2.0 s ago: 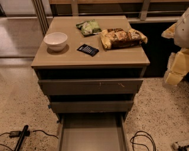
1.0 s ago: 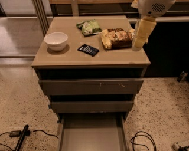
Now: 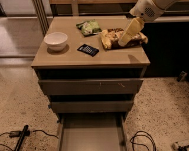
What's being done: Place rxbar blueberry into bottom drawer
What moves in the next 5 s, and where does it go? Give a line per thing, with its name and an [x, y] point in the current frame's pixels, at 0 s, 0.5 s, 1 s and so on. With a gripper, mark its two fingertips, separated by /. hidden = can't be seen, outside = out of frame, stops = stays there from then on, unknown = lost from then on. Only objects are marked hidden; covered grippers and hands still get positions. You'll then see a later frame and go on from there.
robot gripper with yellow fingers: [121, 44]/[129, 13] [113, 43]/[123, 14] [105, 42]/[117, 15] [95, 43]/[107, 20] [88, 47]/[101, 25] [86, 51]/[99, 30] [84, 55]/[96, 35] [82, 57]/[94, 38] [80, 59]/[92, 40] [81, 58]/[91, 42] [82, 56]/[88, 46]

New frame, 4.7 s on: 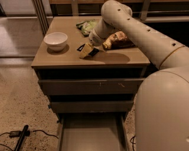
dark blue rxbar blueberry bar: [88, 50] [87, 51] [87, 52] [87, 52] [89, 51] [96, 48] [103, 45] [111, 54] [113, 64] [104, 80] [96, 97]
robot gripper with yellow fingers: [81, 58]/[91, 42] [82, 56]/[87, 47] [82, 55]/[87, 49] [83, 54]/[87, 49] [84, 53]/[88, 48] [92, 51]/[95, 45] [99, 49]/[102, 41] [107, 59]/[110, 49] [108, 69]/[111, 58] [100, 85]/[103, 75] [91, 102]/[94, 91]

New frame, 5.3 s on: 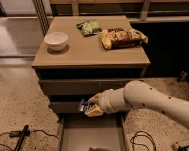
dark blue rxbar blueberry bar: [90, 108] [90, 111] [90, 115] [90, 120] [90, 125] [92, 129] [94, 130] [97, 124] [97, 123] [96, 125] [94, 128]
robot gripper with yellow fingers: [85, 113]/[89, 101] [85, 116]/[89, 105] [85, 119]/[89, 109] [85, 124]/[89, 114] [86, 128]/[90, 119] [87, 132]/[91, 123] [91, 133]/[94, 124] [93, 127]/[96, 119] [93, 125]/[97, 118] [92, 127]/[96, 119] [91, 131]/[94, 123]

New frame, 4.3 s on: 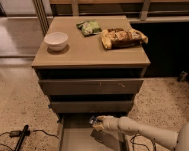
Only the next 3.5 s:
dark blue rxbar blueberry bar: [97, 123] [95, 127] [93, 131] [93, 135] [93, 137] stops
robot gripper with yellow fingers: [93, 126]/[97, 118] [91, 130]/[95, 122] [90, 134]/[94, 127] [90, 138]/[94, 130] [90, 140]/[94, 132] [90, 141]/[94, 133] [91, 142]/[94, 132] [91, 145]/[97, 128]

